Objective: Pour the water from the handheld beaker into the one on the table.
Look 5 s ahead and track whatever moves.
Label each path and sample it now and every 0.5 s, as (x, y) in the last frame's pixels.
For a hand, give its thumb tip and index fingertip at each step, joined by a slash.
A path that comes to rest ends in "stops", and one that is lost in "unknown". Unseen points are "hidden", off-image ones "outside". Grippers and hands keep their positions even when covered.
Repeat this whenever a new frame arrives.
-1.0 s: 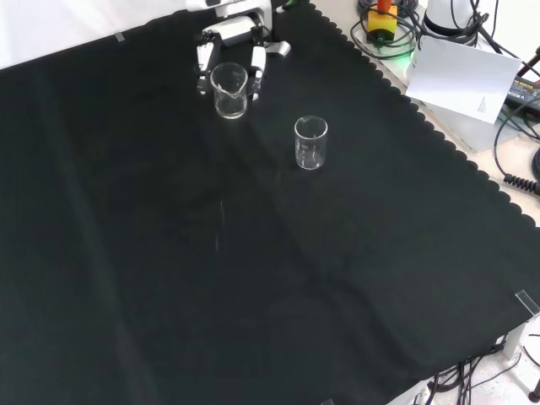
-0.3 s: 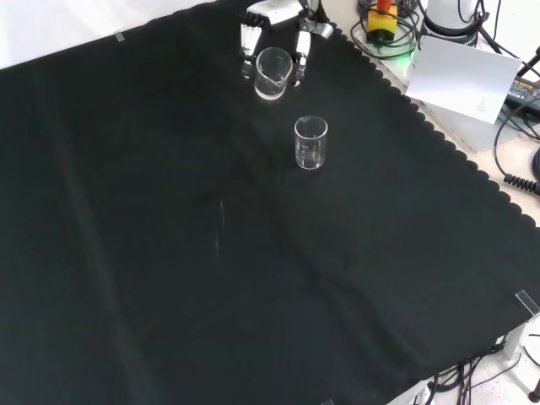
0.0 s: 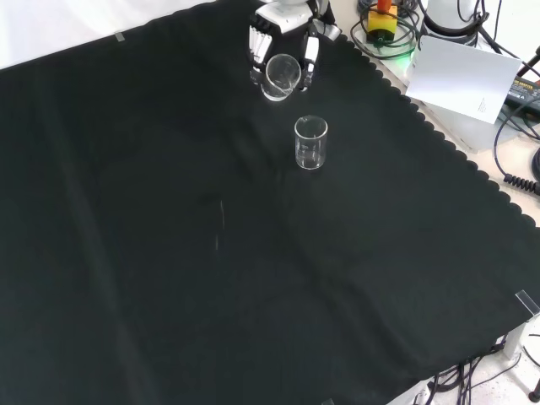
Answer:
clear glass beaker: (280, 78) (289, 81) (295, 84) (298, 87) (301, 90) (302, 92) stops
white five-fingered robot hand: (303, 89)/(256, 83) (312, 92)/(267, 88) (318, 94)/(274, 92) (321, 96)/(278, 96) (325, 97)/(282, 100) (326, 99)/(283, 103) (325, 100)/(283, 104) (325, 100)/(282, 105) stops

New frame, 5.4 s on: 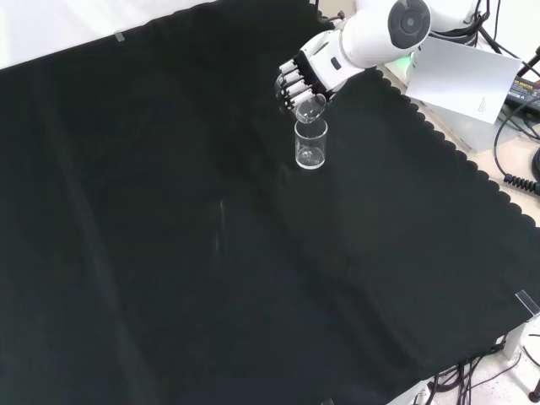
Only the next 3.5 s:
clear glass beaker: (301, 97) (302, 98) (302, 98) (302, 98) (303, 99) (300, 96) (294, 91) (290, 89)
white five-fingered robot hand: (325, 100)/(283, 111) (325, 100)/(285, 112) (325, 100)/(286, 112) (325, 100)/(287, 113) (325, 100)/(287, 114) (323, 99)/(283, 110) (320, 98)/(276, 101) (316, 97)/(271, 96)

